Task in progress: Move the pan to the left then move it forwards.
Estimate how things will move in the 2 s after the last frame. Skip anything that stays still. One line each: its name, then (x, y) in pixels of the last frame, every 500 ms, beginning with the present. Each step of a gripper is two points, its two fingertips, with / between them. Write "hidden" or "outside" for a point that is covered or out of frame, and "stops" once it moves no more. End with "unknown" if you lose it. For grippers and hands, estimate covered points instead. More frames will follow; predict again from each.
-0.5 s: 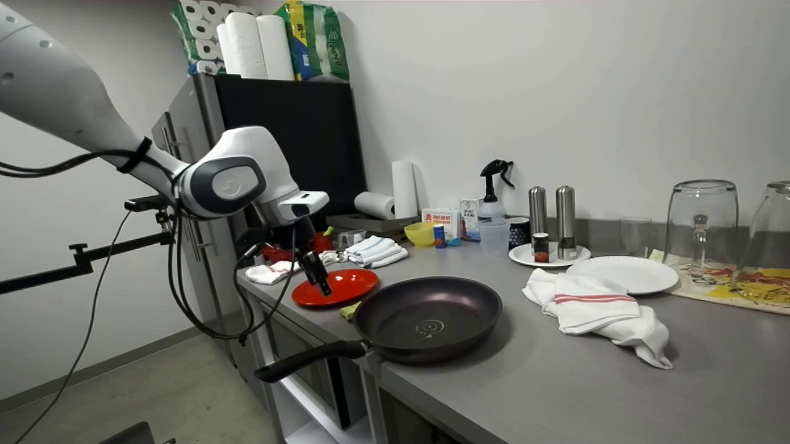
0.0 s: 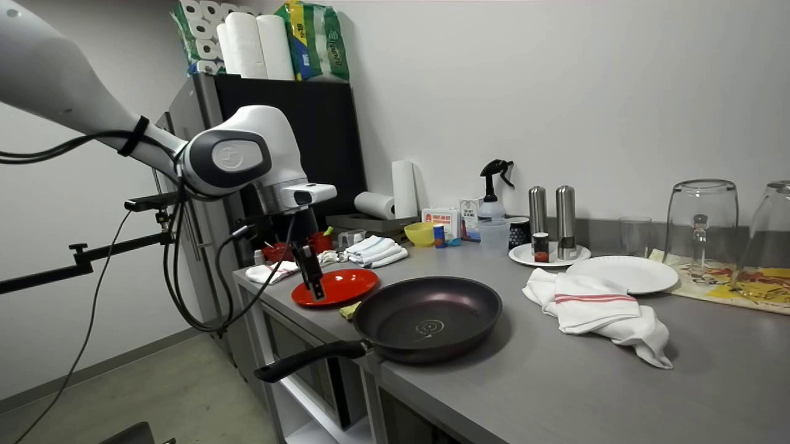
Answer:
gripper: (322, 300)/(314, 290) (317, 313)/(308, 303) (318, 335)/(311, 321) (311, 349)/(312, 329) (315, 349)/(317, 327)

